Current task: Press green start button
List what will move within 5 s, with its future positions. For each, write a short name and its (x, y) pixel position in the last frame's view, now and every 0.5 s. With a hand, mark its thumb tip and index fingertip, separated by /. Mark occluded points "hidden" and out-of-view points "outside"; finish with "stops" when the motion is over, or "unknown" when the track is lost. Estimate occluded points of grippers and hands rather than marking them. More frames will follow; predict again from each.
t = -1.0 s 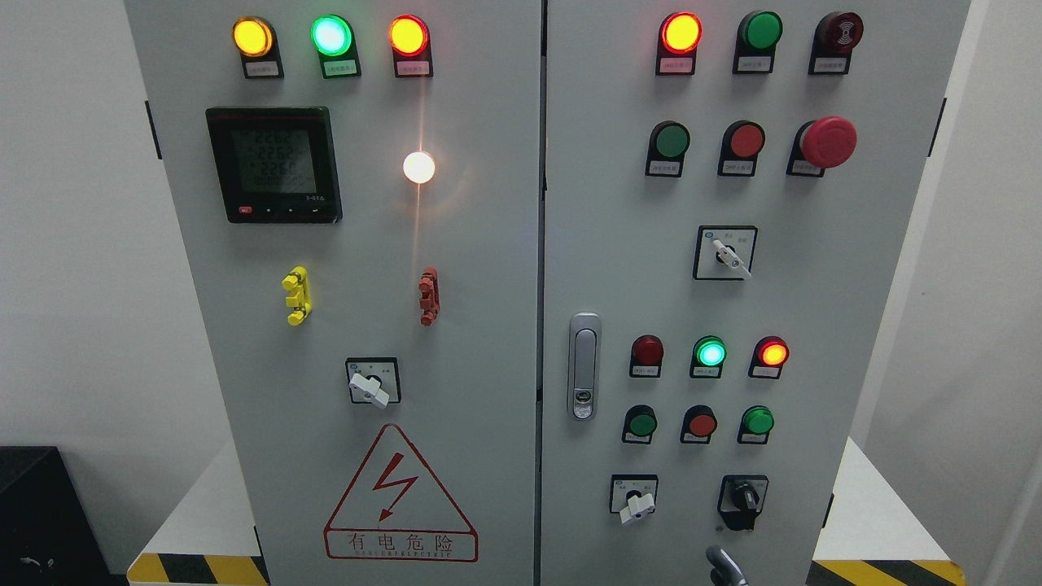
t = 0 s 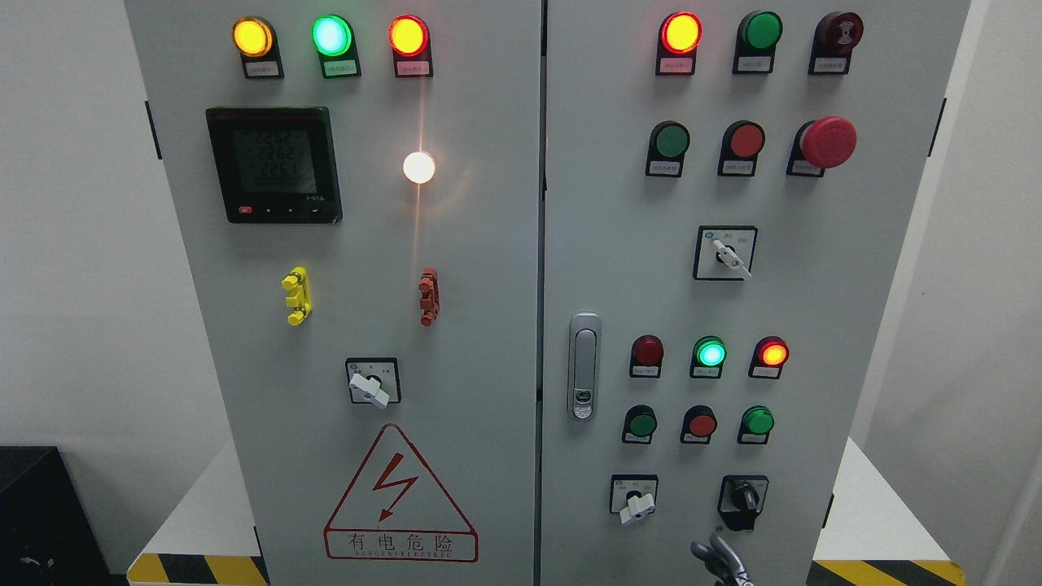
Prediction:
robot hand: (664, 584)/(715, 539) (650, 584)/(706, 511) (636, 582)/(697, 483) (628, 566)/(686, 461) (621, 541)/(673, 443) (612, 525)/(657, 430) (604, 518)/(647, 424) (599, 514)/(643, 420) (600, 513)/(641, 422) (602, 527)/(643, 433) (600, 559)/(657, 451)

